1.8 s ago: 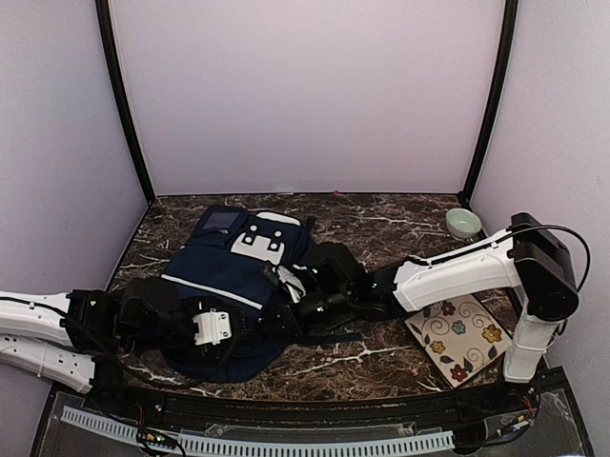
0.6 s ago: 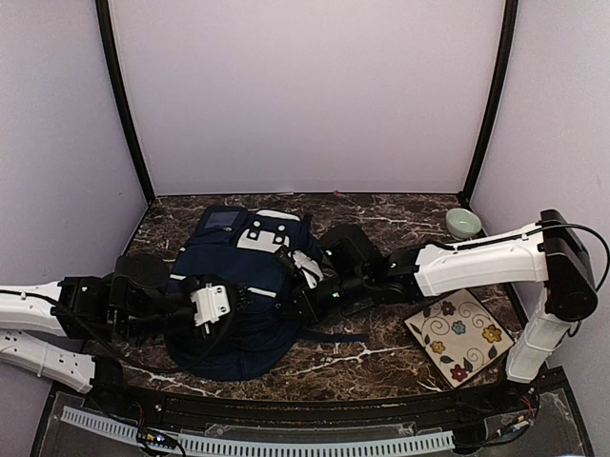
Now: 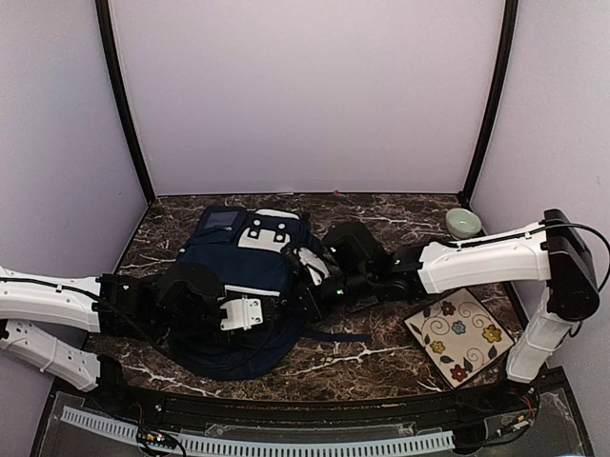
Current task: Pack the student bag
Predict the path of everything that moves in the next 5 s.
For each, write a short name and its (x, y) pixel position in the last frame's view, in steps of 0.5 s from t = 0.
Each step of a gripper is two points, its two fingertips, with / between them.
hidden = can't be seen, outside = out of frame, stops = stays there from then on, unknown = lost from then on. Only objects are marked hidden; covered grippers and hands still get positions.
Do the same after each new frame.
navy blue backpack: (241, 289) (243, 288) (242, 287) (240, 285) (242, 290) (243, 293) (243, 293) (242, 291) (244, 291) (276, 302) (335, 322)
square floral plate: (458, 336) (458, 336) (458, 336) (458, 336) (458, 336) (458, 336) (458, 336) (458, 336) (458, 336) (464, 334) (478, 330)
left gripper: (282, 312)/(280, 321) (273, 299)/(271, 308) (271, 299)/(269, 307) (273, 297)/(272, 306) (269, 310)/(267, 318) (266, 319)/(264, 328) (254, 298)/(253, 306) (213, 237)/(211, 244) (205, 212)/(203, 220) (220, 262)/(217, 273) (248, 315)/(245, 328)
right gripper: (282, 302)/(285, 308) (281, 278)/(284, 284) (279, 275)/(282, 280) (277, 272)/(280, 277) (285, 285)/(288, 290) (283, 296)/(286, 301) (279, 298)/(282, 303) (273, 305)/(277, 314) (278, 297)/(281, 307) (297, 248)/(299, 257) (329, 213)/(331, 222)

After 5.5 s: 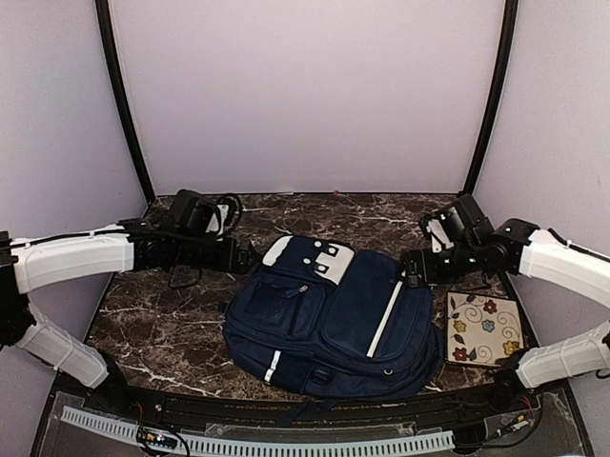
navy blue backpack: (335, 322) (319, 324) (293, 319) (293, 319) (289, 313) (284, 302) (285, 302) (285, 303) (285, 304) (279, 303) (268, 301)
left gripper: (261, 255)/(257, 267) (238, 297)/(236, 306) (244, 373)/(238, 383) (249, 288)/(256, 312) (246, 278)/(241, 288) (236, 298)/(233, 304) (239, 295)/(236, 303) (237, 298)/(234, 305) (239, 299)/(236, 305) (232, 294)/(229, 301) (221, 265)/(217, 276)
right gripper: (398, 269)/(400, 279) (371, 259)/(374, 266) (274, 213)/(276, 224) (327, 233)/(329, 244) (337, 258)/(340, 266) (301, 223)/(306, 232) (306, 237)/(314, 249) (292, 285)/(300, 297) (292, 287)/(298, 296) (342, 280)/(347, 286) (349, 272)/(356, 279)

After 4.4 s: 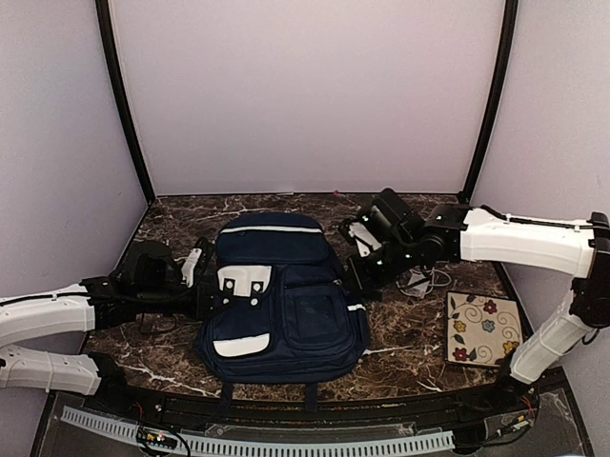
navy blue backpack: (281, 304) (270, 302) (266, 301) (266, 301) (266, 301) (265, 301) (264, 302) (256, 302) (251, 302) stops
left gripper: (234, 299)/(232, 306) (223, 270)/(219, 281) (244, 265)/(244, 286) (278, 278)/(277, 306) (304, 286)/(295, 313) (307, 286)/(295, 311) (299, 288)/(290, 302) (285, 288)/(279, 297) (276, 289)/(270, 297) stops
right gripper: (340, 281)/(345, 287) (348, 273)/(354, 281) (325, 264)/(334, 272) (305, 267)/(315, 276) (308, 277)/(317, 284) (310, 279)/(318, 286) (308, 280)/(316, 287) (297, 279)/(305, 286) (299, 266)/(307, 275) (376, 228)/(388, 240) (406, 280)/(424, 285)

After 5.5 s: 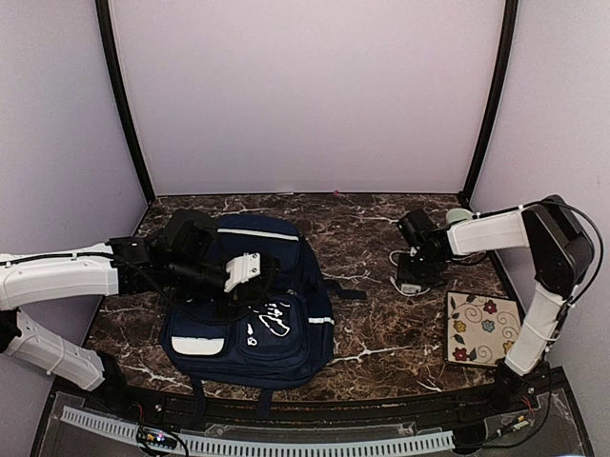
white charger with cable: (413, 279) (351, 255) (308, 263) (294, 274) (292, 279) stops
left gripper: (272, 291)/(267, 299) (271, 291)/(267, 299) (269, 296)/(266, 302) (269, 296)/(267, 303) (266, 286)/(264, 310) (262, 280)/(260, 290) (260, 274)/(261, 298) (268, 273)/(267, 296) (269, 276)/(268, 303) (270, 271)/(270, 295) (272, 266)/(272, 287)
right gripper: (400, 281)/(418, 285) (324, 233)/(333, 246) (278, 242)/(285, 256) (260, 255)/(268, 268) (255, 258)/(263, 272) (258, 262)/(266, 274) (260, 262)/(268, 274) (260, 262)/(268, 274) (280, 225)/(293, 235) (278, 239)/(286, 248) (272, 258)/(276, 267)

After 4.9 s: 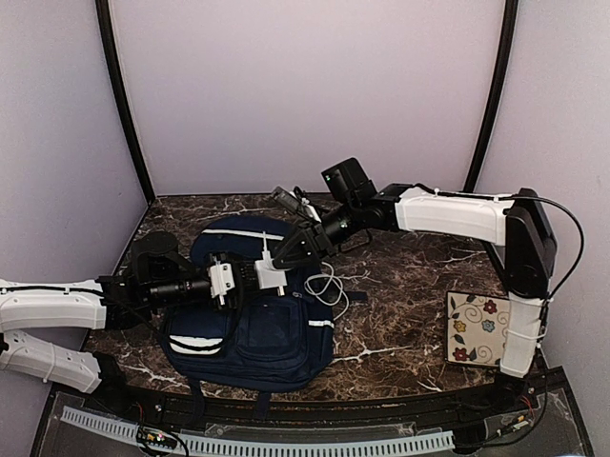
white charger with cable: (295, 280) (297, 278) (299, 271) (300, 269) (299, 275) (299, 277) (299, 280) (300, 284) (301, 288) (299, 301) (297, 311)
left gripper: (272, 266)/(272, 287) (270, 271)/(270, 290) (265, 281)/(265, 297) (260, 289)/(260, 304) (264, 290)/(262, 304) (270, 290)/(267, 302) (276, 291)/(271, 301) (274, 294)/(269, 303) (271, 298)/(268, 304) (272, 302)/(269, 308) (272, 304)/(269, 310)
right gripper: (272, 258)/(275, 267) (275, 255)/(278, 263) (280, 246)/(283, 253) (280, 245)/(284, 252) (278, 253)/(282, 260) (278, 257)/(283, 264) (279, 262)/(283, 269) (281, 268)/(286, 275) (283, 274)/(288, 280) (284, 289)/(289, 295) (283, 293)/(290, 300)

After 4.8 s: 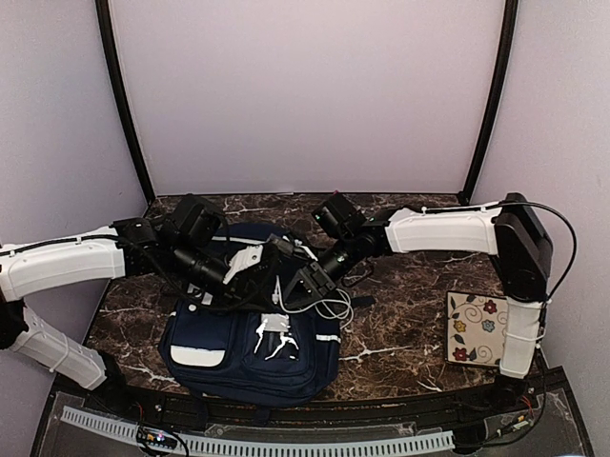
white charger with cable: (297, 310) (297, 311) (298, 315) (300, 323) (301, 325) (301, 325) (297, 315) (289, 295) (283, 299) (279, 316) (277, 328)
left gripper: (274, 305)/(270, 310) (271, 304)/(267, 309) (268, 305)/(265, 311) (267, 310)/(264, 315) (266, 311)/(263, 317) stops
right gripper: (283, 300)/(290, 307) (283, 283)/(291, 291) (281, 282)/(289, 289) (283, 295)/(290, 301) (312, 295)/(320, 302) (340, 301)/(349, 310) (329, 281)/(336, 290) (309, 238)/(315, 246) (288, 246)/(294, 253) (267, 282)/(274, 288) (268, 297)/(275, 303)

